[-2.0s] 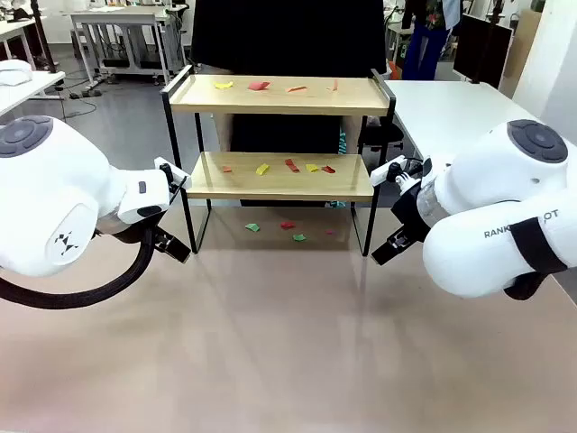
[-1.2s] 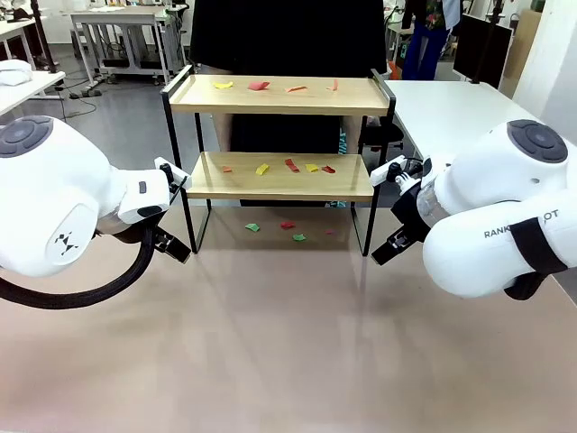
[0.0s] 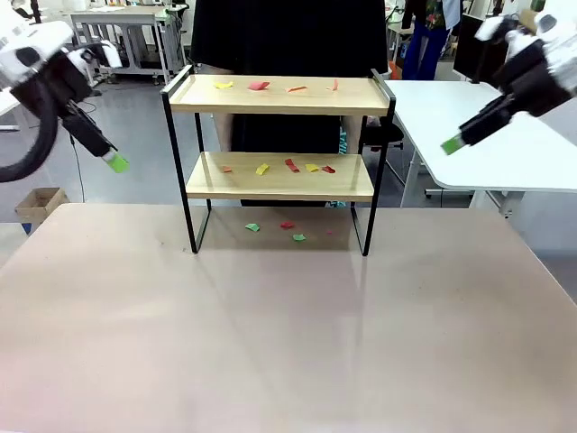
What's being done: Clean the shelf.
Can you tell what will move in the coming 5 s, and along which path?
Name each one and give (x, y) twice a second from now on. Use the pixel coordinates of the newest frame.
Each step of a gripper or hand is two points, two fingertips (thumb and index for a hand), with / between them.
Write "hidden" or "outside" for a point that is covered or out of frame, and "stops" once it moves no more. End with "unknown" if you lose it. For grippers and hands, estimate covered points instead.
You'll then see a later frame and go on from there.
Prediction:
turquoise microfiber duster: (341, 168) (341, 168) (341, 168) (341, 168) (341, 168) (341, 168) (341, 168) (341, 168) (341, 168) (351, 161) (395, 133)
human hand on the right: outside outside outside outside outside outside outside outside outside (362, 164)/(368, 177) (399, 131)/(410, 137)
robot's left gripper: (119, 167)/(114, 151) (104, 176)/(112, 159) (104, 172)/(111, 155) (102, 163)/(115, 151) (105, 164)/(120, 151) (105, 168)/(117, 151) (100, 168)/(108, 148) (94, 165)/(103, 145) (87, 157)/(96, 138) stops
robot's right gripper: (466, 134)/(452, 149) (493, 154)/(493, 172) (491, 150)/(492, 168) (503, 152)/(509, 166) (507, 150)/(517, 163) (511, 149)/(519, 164) (512, 144)/(519, 159) (514, 138)/(521, 153) stops

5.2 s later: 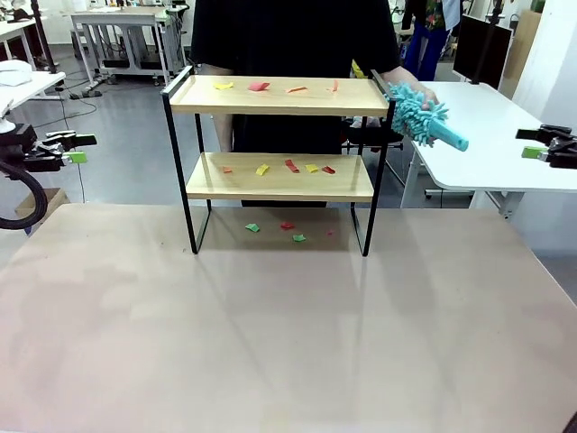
robot's right gripper: (515, 136)/(522, 151) (515, 136)/(522, 151) (515, 136)/(522, 151) (525, 118)/(532, 131) (545, 53)/(543, 56) (534, 58)/(506, 64) (520, 74)/(489, 81) (517, 83)/(484, 92) (492, 111)/(457, 118) (473, 134)/(437, 140) (456, 147)/(431, 150)

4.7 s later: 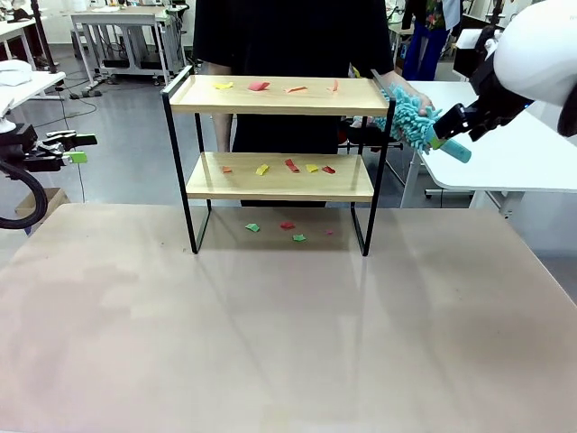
turquoise microfiber duster: (417, 123) (417, 124) (418, 124) (418, 130) (419, 134) (431, 136) (458, 137) (484, 138) (514, 164) (510, 227) (478, 280)
human hand on the right: (422, 114)/(434, 116) (423, 115)/(435, 117) (424, 115)/(435, 117) (423, 112)/(439, 116) (378, 120)/(391, 125) (334, 129)/(341, 135) outside outside outside outside outside
robot's right gripper: (469, 139)/(433, 145) (450, 151)/(434, 153) (449, 152)/(434, 154) (448, 157)/(443, 157) (454, 157)/(448, 157) (450, 159)/(445, 160) (451, 160)/(445, 160) (508, 140)/(503, 141) outside outside outside

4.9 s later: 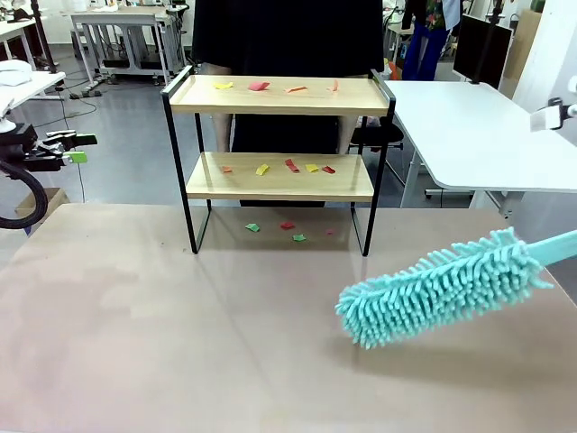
turquoise microfiber duster: (479, 279) (476, 283) (474, 287) (472, 290) (472, 290) (467, 289) (426, 277) (331, 251) (294, 243) (282, 240) (274, 247)
robot's right gripper: outside outside outside outside outside outside (528, 263)/(531, 264) (406, 267)/(405, 268) (344, 270)/(340, 270) (343, 268)/(339, 269) (316, 283)/(310, 283)

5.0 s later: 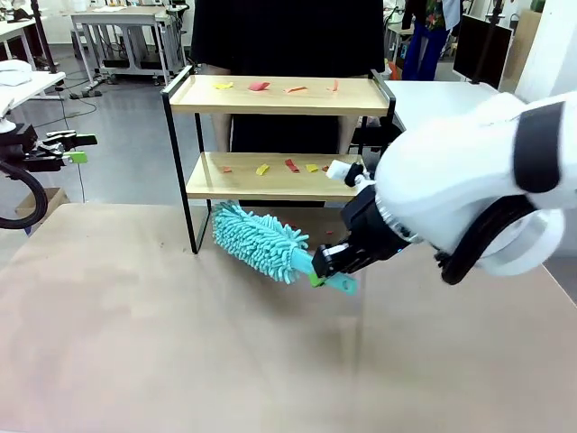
turquoise microfiber duster: (274, 247) (256, 240) (239, 232) (233, 229) (232, 231) (233, 234) (231, 234) (240, 234) (260, 234) (288, 235) (313, 235)
robot's right gripper: (316, 283)/(310, 283) (287, 279)/(282, 278) (252, 262)/(246, 260) (239, 261)/(233, 259) (229, 263)/(224, 261) (235, 275)/(229, 273) (235, 275)/(230, 274) (243, 275)/(238, 274) (263, 277)/(257, 275) (294, 282)/(288, 280) (318, 286)/(313, 284)

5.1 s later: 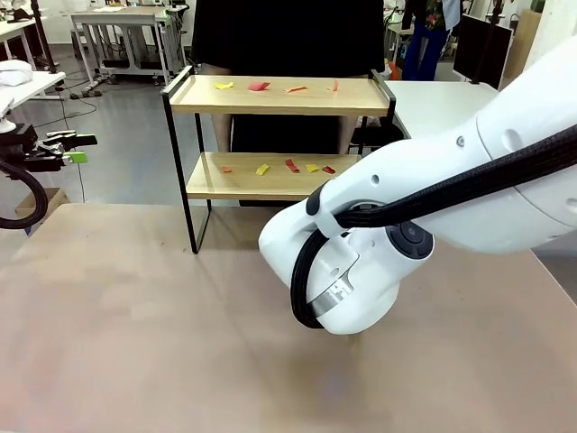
turquoise microfiber duster: (317, 235) (338, 232) (341, 231) (339, 232) (333, 234) (305, 253) (272, 262) (293, 249) (332, 250) (380, 272) (386, 282)
robot's right gripper: (324, 287)/(318, 285) (355, 290)/(349, 288) (354, 263)/(349, 261) (343, 270)/(337, 268) (343, 264)/(337, 262) (322, 304)/(317, 304) (312, 303)/(308, 304) (336, 282)/(333, 283) (410, 264)/(407, 266) (473, 291)/(471, 294) (478, 295)/(478, 298)

